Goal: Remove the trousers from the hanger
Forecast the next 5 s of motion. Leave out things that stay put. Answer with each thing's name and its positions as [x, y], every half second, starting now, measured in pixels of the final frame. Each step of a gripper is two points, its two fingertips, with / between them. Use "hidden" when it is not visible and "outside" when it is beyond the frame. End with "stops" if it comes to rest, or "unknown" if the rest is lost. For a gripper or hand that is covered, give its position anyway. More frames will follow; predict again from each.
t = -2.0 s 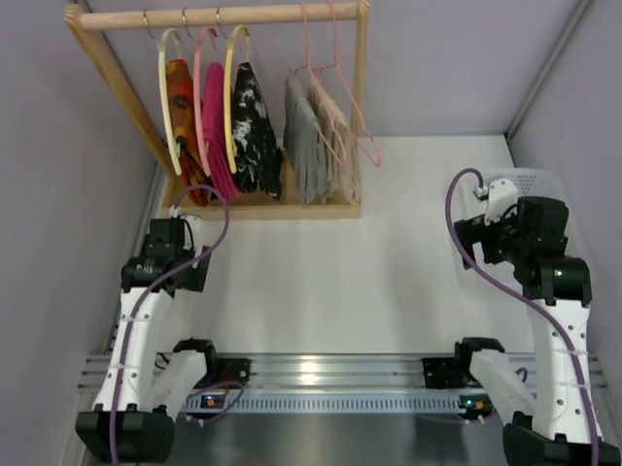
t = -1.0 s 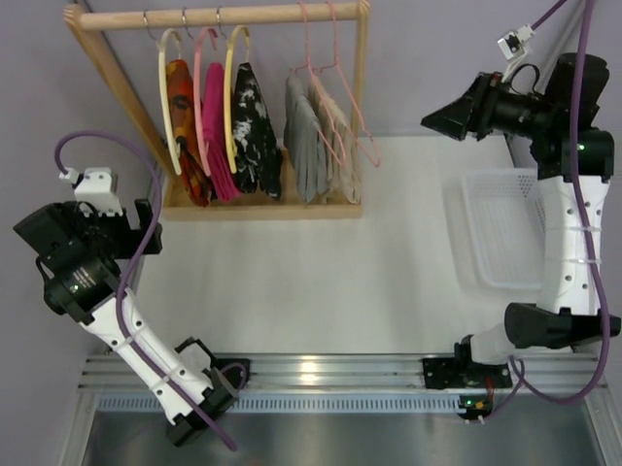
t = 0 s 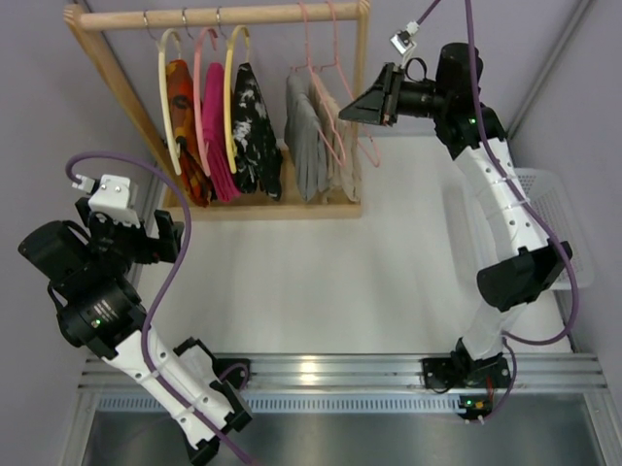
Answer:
beige trousers: [336, 146] [319, 124] [330, 99] [351, 142] [377, 166] [399, 173] [414, 178] [411, 177] [406, 173] [409, 191] [403, 183]
pink wire hanger: [346, 101] [332, 93] [359, 78] [381, 118] [408, 155] [426, 169] [436, 173] [436, 168] [430, 167] [430, 181] [425, 177]
pink wire hanger: [317, 101] [315, 101] [324, 99] [310, 101] [289, 99] [289, 99] [292, 99] [293, 100] [294, 100] [303, 100] [293, 100]
robot's left gripper: [135, 215]/[181, 224] [140, 213]/[184, 222] [142, 203]/[185, 212] [135, 174]/[172, 182] [186, 127]/[213, 130] [336, 114]/[351, 133] [412, 137]/[425, 142] [440, 160]/[452, 158] [452, 154]/[454, 154] [450, 168]/[450, 167] [444, 165]/[444, 165]
robot's right gripper: [338, 115]/[340, 116] [334, 106]/[334, 106] [359, 91]/[359, 91] [388, 142]/[388, 142] [411, 190]/[411, 190] [422, 197]/[422, 197] [427, 193]/[427, 193] [428, 186]/[428, 186] [419, 190]/[419, 190] [423, 188]/[435, 182] [432, 207]/[463, 196]

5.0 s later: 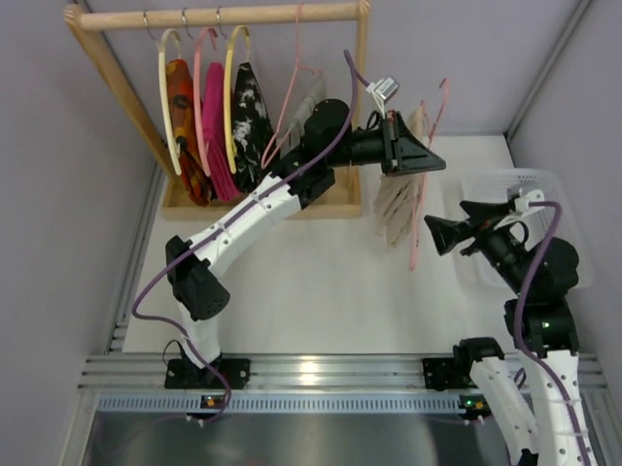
beige trousers: [402, 183] [416, 169] [411, 169] [412, 170] [412, 179] [427, 183] [444, 177] [525, 152] [549, 163] [570, 186] [516, 229]
pink wire hanger: [425, 177] [426, 165] [425, 165] [425, 166] [416, 175] [403, 186] [389, 197] [380, 206] [376, 204] [373, 199] [372, 199]
robot's left gripper: [444, 163]/[444, 163] [446, 155]/[446, 155] [446, 155]/[446, 155] [445, 156]/[446, 155] [437, 167]/[437, 167] [417, 170]/[417, 170] [404, 188]/[405, 188] [397, 203]/[397, 203] [394, 200]/[394, 200] stops
robot's right gripper: [427, 213]/[459, 201] [410, 239]/[439, 222] [407, 215]/[436, 199] [410, 200]/[428, 188] [425, 182]/[425, 182] [458, 155]/[458, 155] [505, 122]/[505, 122] [581, 69]/[581, 69] outside [617, 131]/[617, 131] [557, 180]/[557, 180]

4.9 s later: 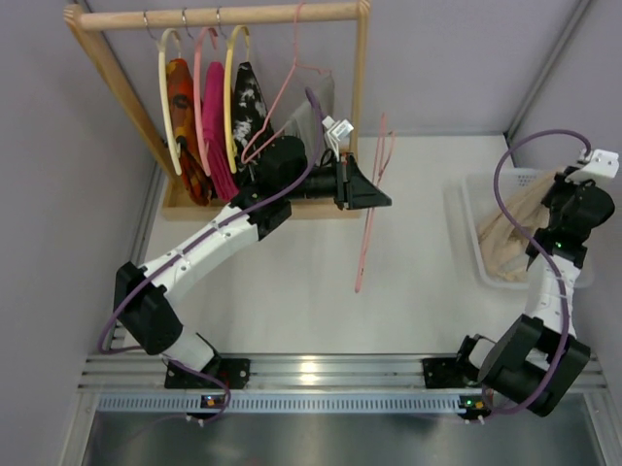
pink wire hanger: [372, 199] [369, 201] [369, 194] [375, 181] [379, 169] [378, 156] [378, 157] [387, 167] [362, 156] [355, 110] [350, 94]
robot's left gripper: [391, 201]/[391, 201] [389, 204]/[389, 204] [388, 197]/[388, 197] [395, 166]/[395, 166] [398, 163]/[398, 163] [380, 153]/[391, 153] [325, 152]/[338, 158] [306, 141]/[318, 156] [266, 116]/[283, 130] [239, 115]/[258, 130] [241, 121]/[259, 133]
robot's right gripper: [564, 175]/[564, 175] [525, 184]/[556, 193] [508, 163]/[549, 160] [407, 205]/[417, 197] [371, 205]/[375, 202] [368, 192]/[368, 192] [367, 193]/[367, 193] [382, 214]/[382, 214] [357, 191]/[357, 191] [338, 133]/[338, 133] [332, 110]/[332, 110]

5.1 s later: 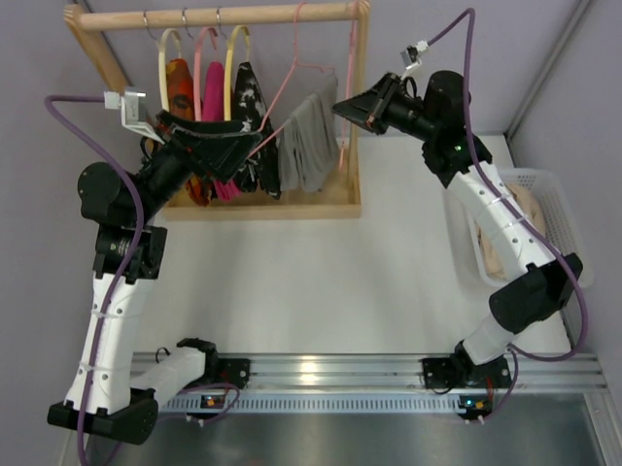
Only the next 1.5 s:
robot's left gripper: [240, 121]/[259, 133] [240, 124]/[261, 136] [247, 143]/[273, 155] [222, 200]/[253, 221]
robot's right gripper: [334, 107]/[334, 107] [333, 124]/[337, 130] [364, 133]/[381, 140] [407, 204]/[434, 194]

